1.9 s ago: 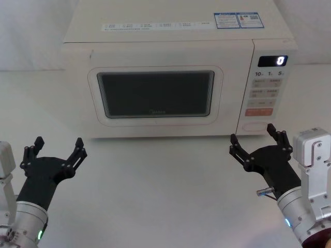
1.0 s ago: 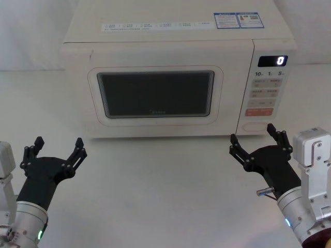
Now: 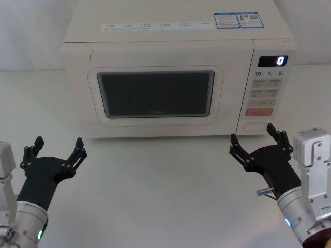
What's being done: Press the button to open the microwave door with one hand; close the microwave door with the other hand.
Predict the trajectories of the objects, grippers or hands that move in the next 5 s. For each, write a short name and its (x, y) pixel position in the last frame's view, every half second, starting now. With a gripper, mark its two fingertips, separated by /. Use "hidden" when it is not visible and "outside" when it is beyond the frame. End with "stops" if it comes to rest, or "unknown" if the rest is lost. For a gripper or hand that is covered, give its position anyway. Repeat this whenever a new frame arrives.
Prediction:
right gripper: (233, 136)/(270, 126) (241, 134)/(264, 128) (248, 133)/(257, 130) (251, 132)/(255, 131) (260, 126)/(264, 125) (268, 122)/(272, 121) (264, 124)/(268, 123) (259, 127)/(263, 126) (259, 128)/(263, 128) (258, 128)/(261, 127) (255, 126)/(258, 126)

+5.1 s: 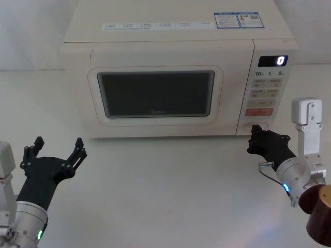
white microwave door: (159, 88) (159, 88) (159, 88) (159, 88) (160, 90) (153, 111) (122, 143) (92, 153) (87, 154) stops
right gripper: (254, 126)/(258, 126) (254, 126)/(258, 125) (255, 126)/(258, 125) (254, 124)/(258, 124) (252, 123)/(256, 122) (250, 122)/(254, 121) (254, 122)/(258, 122) (261, 123)/(265, 122) (265, 119)/(270, 119) (278, 107)/(282, 106) (288, 102)/(293, 102)

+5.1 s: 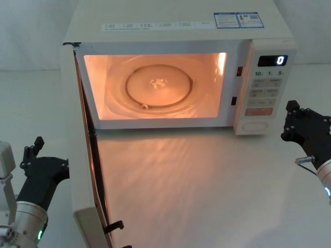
left gripper: (40, 138)/(80, 139) (40, 138)/(80, 139) (40, 138)/(80, 139) (40, 138)/(80, 139) (40, 138)/(80, 139) (40, 138)/(80, 139) (41, 138)/(79, 139) (46, 138)/(73, 139) (52, 139)/(67, 139) (55, 140)/(62, 140) (61, 138)/(65, 139)
right gripper: (290, 102)/(294, 101) (289, 105)/(295, 104) (285, 106)/(298, 103) (278, 106)/(302, 101) (275, 107)/(306, 101) (272, 108)/(310, 100) stops

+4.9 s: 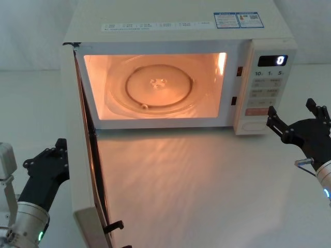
white microwave door: (86, 154) (86, 154) (91, 154) (104, 152) (131, 139) (150, 124) (155, 112) (160, 100) (161, 94) (160, 91) (160, 90)
left gripper: (60, 139)/(64, 140) (57, 131)/(62, 132) (57, 121)/(61, 124) (76, 115)/(80, 121) (111, 108)/(114, 115) (144, 98)/(147, 104) (169, 85)/(171, 91) (193, 73)/(196, 78) (199, 66)/(202, 70) (199, 61)/(202, 65) (200, 59)/(203, 63)

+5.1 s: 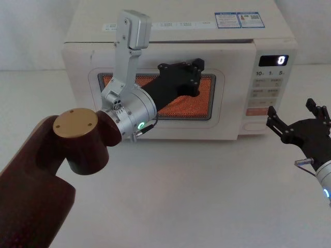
left gripper: (200, 59)/(203, 63) (202, 58)/(205, 61) (202, 57)/(206, 61) (188, 66)/(192, 69) (134, 72)/(139, 74) (65, 79)/(70, 80) (29, 101)/(34, 101) (33, 116)/(37, 116) (45, 128)/(49, 128) (45, 132)/(52, 132) (40, 130)/(58, 131)

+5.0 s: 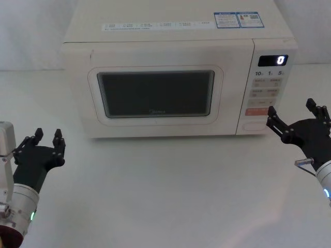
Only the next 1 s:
left gripper: (40, 130)/(58, 131) (31, 129)/(67, 131) (29, 129)/(69, 131)

